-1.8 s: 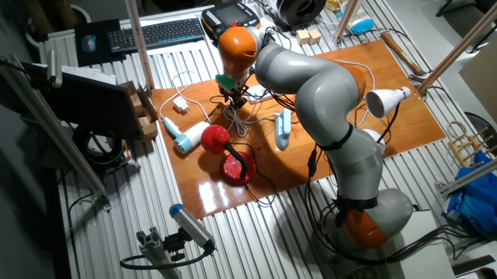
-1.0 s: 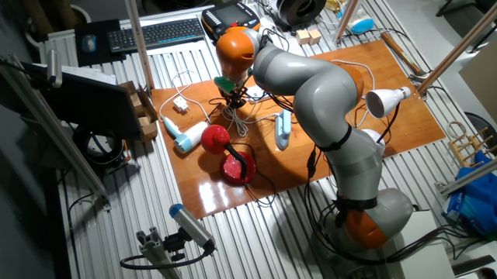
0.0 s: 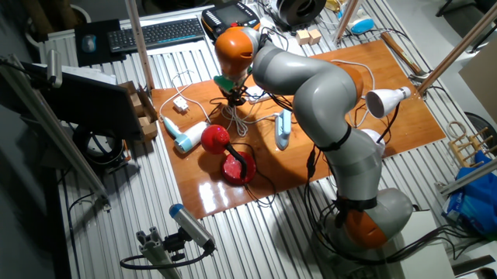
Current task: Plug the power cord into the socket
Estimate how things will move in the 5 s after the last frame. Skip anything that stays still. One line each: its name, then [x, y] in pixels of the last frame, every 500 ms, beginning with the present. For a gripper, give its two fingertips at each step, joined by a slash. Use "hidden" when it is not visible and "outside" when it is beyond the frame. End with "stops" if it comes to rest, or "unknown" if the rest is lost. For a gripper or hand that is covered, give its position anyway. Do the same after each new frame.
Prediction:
black power plug: [232, 104] [234, 101] [235, 98] [237, 95] [243, 89] [249, 85] [257, 83] [263, 84] [267, 84] stops
gripper: [230, 103]/[232, 105] [231, 103]/[233, 105] [233, 99]/[235, 101] [235, 95]/[238, 96] [240, 89]/[242, 91] [248, 85]/[250, 87] [256, 83]/[259, 85] [263, 83]/[265, 85] [266, 84]/[269, 85] stops

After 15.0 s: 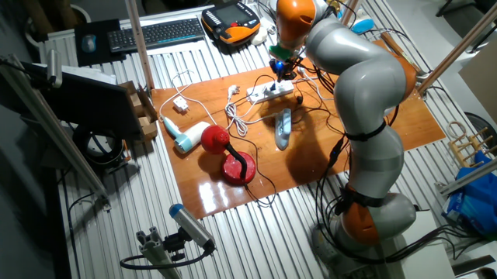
gripper: [279, 82]/[279, 82] [279, 81]/[279, 81] [284, 80]/[284, 80] [284, 80]/[284, 80] [284, 80]/[284, 80] [291, 75]/[291, 75] [300, 75]/[300, 75] [301, 75]/[301, 75] [301, 75]/[301, 75] [305, 73]/[305, 73] [306, 71]/[306, 71]

